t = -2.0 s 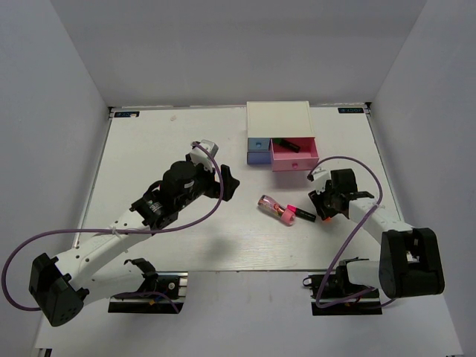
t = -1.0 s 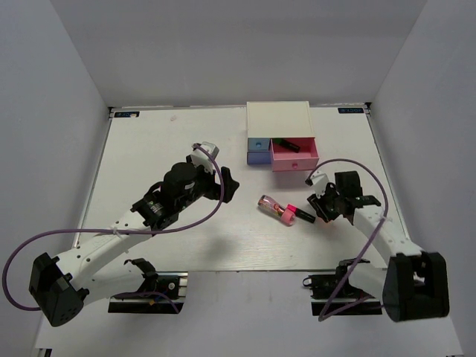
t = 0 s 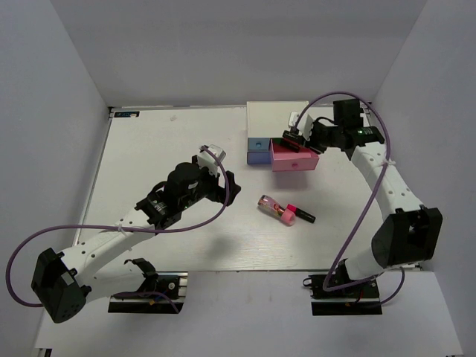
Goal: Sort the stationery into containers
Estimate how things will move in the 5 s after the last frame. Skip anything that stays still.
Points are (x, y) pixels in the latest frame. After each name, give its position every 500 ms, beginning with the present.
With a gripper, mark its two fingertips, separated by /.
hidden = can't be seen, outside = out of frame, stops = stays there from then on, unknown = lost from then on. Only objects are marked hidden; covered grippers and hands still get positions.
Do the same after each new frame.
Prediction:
orange-capped black highlighter: (297, 141) (293, 152) (292, 154) (292, 154) (292, 154) (292, 154) (292, 154) (292, 154) hidden (295, 154) hidden
pink-capped black highlighter: (301, 213) (301, 213) (301, 213) (301, 213) (301, 213) (302, 211) (305, 208) hidden (287, 153) (286, 149) hidden
robot's left gripper: (219, 176)/(240, 187) (220, 176)/(240, 189) (241, 193)/(244, 196) (236, 190)/(248, 202) stops
robot's right gripper: (300, 145)/(302, 137) (294, 150)/(297, 137) (298, 169)/(300, 163) (302, 220)/(306, 203) (300, 216)/(305, 199) (300, 213)/(304, 203) (308, 203)/(310, 197) (307, 160)/(309, 154) (293, 148)/(296, 138) (292, 145)/(292, 145) (289, 164)/(289, 164)

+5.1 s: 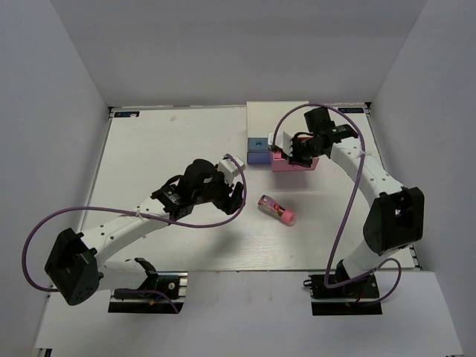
pink drawer: (294, 154) (292, 145) (292, 144) stops
robot's right gripper: (289, 163)/(289, 163) (289, 149)/(289, 149) (288, 143)/(288, 143) (285, 168)/(290, 153) (279, 173)/(282, 168) (274, 173)/(282, 168) (274, 166)/(281, 164) (274, 164)/(281, 164) (274, 161)/(281, 162) (275, 160)/(282, 161) (277, 160)/(280, 160)

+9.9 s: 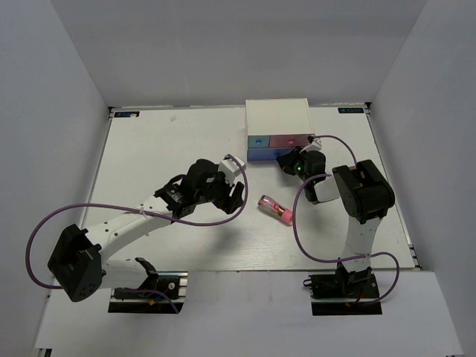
robot's left gripper: (231, 191)/(243, 203) (232, 189)/(244, 201) (249, 187)/(253, 189) (266, 173)/(275, 171) (264, 168)/(272, 163) (268, 164)/(274, 159) (272, 162)/(278, 157) (273, 158)/(278, 154) (275, 159)/(279, 154) stops
robot's right gripper: (278, 157)/(278, 157) (278, 161)/(281, 162) (289, 148)/(297, 144) (307, 142)/(314, 137) (315, 145)/(323, 142) (320, 144)/(328, 140) (323, 143)/(332, 140) stops

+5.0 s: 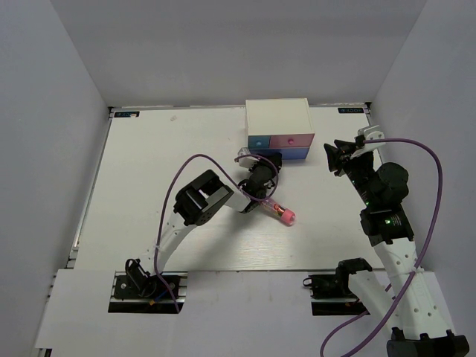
clear tube with pink cap: (277, 210) (277, 211) (279, 212) (279, 214) (278, 217) (276, 219) (278, 216) (279, 216) (278, 219) (277, 224) (277, 225)
pink drawer: (291, 141) (290, 142) (290, 147) (289, 153) (289, 157) (289, 157) (289, 156) (289, 155) (289, 150) stops
wide dark blue drawer: (277, 154) (277, 155) (276, 160) (276, 166) (275, 170) stops
white drawer cabinet: (279, 129) (279, 130) (278, 135) (278, 139) (278, 143) (278, 143) (278, 142) (278, 141) (278, 138) stops
robot's left gripper: (276, 156)/(279, 154) (276, 157)/(279, 155) (275, 163)/(277, 161) (276, 171)/(278, 169) (275, 173)/(278, 171) (276, 174)/(278, 172) (275, 177)/(278, 175) (276, 180)/(279, 178) (277, 183)/(279, 181) (273, 186)/(282, 181) (270, 180)/(277, 176)
robot's right gripper: (326, 143)/(335, 140) (326, 143)/(335, 140) (326, 143)/(334, 140) (307, 152)/(323, 143) (296, 164)/(307, 144) (292, 167)/(298, 148) (290, 154)/(296, 142) (291, 147)/(295, 141) (291, 144)/(295, 138) (289, 152)/(300, 134) (296, 153)/(305, 139)

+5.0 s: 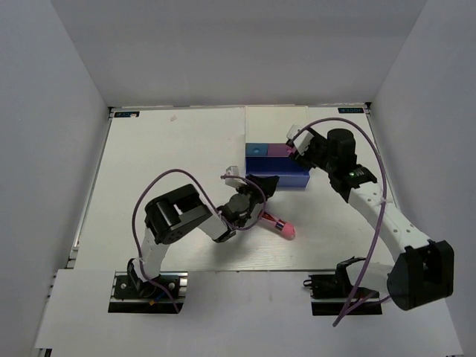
clear tube with pink cap: (277, 225) (280, 218) (283, 214) (283, 215) (282, 214) (280, 204) hidden hidden hidden hidden hidden
robot's left gripper: (270, 180)/(277, 176) (252, 162)/(262, 163) (215, 165)/(239, 176) (196, 170)/(221, 182) (205, 176)/(229, 190) stops
robot's right gripper: (296, 153)/(305, 139) (287, 191)/(296, 169) (274, 214)/(282, 195) (273, 217)/(282, 200) (274, 222)/(278, 212) (270, 200)/(273, 187) (272, 179)/(273, 166) (273, 172)/(273, 160) (272, 170)/(273, 156) (266, 181)/(266, 181) (268, 179)/(268, 179)

